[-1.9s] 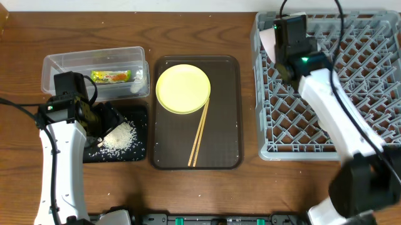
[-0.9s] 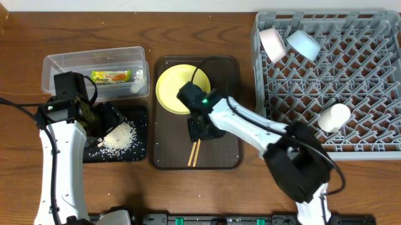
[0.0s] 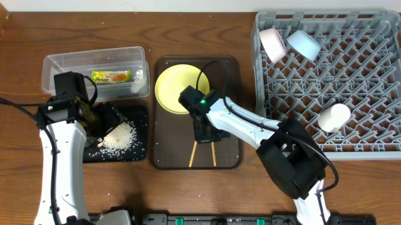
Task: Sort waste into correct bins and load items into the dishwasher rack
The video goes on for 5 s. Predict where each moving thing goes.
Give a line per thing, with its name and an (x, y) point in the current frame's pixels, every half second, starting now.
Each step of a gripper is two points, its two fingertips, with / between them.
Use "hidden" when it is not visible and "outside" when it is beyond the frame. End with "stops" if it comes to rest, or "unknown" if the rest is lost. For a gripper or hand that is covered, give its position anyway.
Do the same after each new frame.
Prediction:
wooden chopstick: (211, 132) (226, 115) (262, 93) (270, 101) (267, 106) stops
wooden chopstick: (198, 133) (198, 133) (198, 133) (198, 133) (198, 133) (198, 133) (201, 133) (216, 129) (239, 96) (274, 97) (270, 105)
robot's right gripper: (212, 139)/(212, 139) (226, 127)/(226, 127) (267, 93)/(267, 93) (267, 105)/(272, 105) (249, 82)/(262, 80) (198, 120)/(213, 117) (197, 136)/(207, 133) (216, 132)/(216, 132) (240, 98)/(240, 98) (274, 100)/(274, 100) (265, 101)/(278, 100)

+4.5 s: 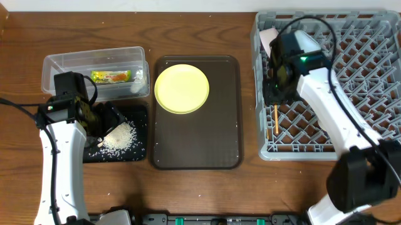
yellow plate: (182, 89) (182, 89) (182, 89) (182, 89) (190, 95) (216, 81) (264, 65) (295, 70) (285, 82) (279, 84) (279, 83)
wooden chopstick: (274, 97) (270, 105) stops
robot's right gripper: (274, 100)/(274, 100) (265, 101)/(278, 100) (227, 71)/(241, 68) (204, 88)/(217, 86) (213, 94)/(216, 93) (238, 76)/(238, 76) (307, 46)/(307, 46) (325, 56)/(325, 56) (307, 66)/(307, 66) (281, 65)/(297, 62) (283, 58)/(312, 57)

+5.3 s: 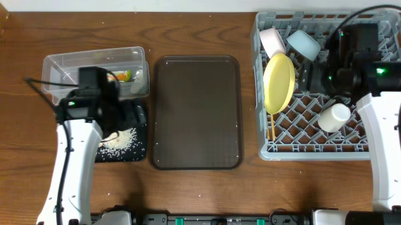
robot's left gripper: (117, 127)/(144, 116) (119, 141)/(148, 134) (112, 143)/(143, 138) (112, 143)/(143, 138) (112, 143)/(143, 138) (112, 143)/(143, 139) (112, 143)/(143, 139) (112, 143)/(143, 139) (112, 144)/(143, 139) (113, 144)/(144, 141) (110, 129)/(140, 127)
robot's right gripper: (298, 79)/(329, 84) (282, 101)/(315, 103) (281, 131)/(314, 132) (282, 154)/(314, 156) (285, 146)/(317, 146) (289, 131)/(324, 128) (287, 131)/(322, 125) stops

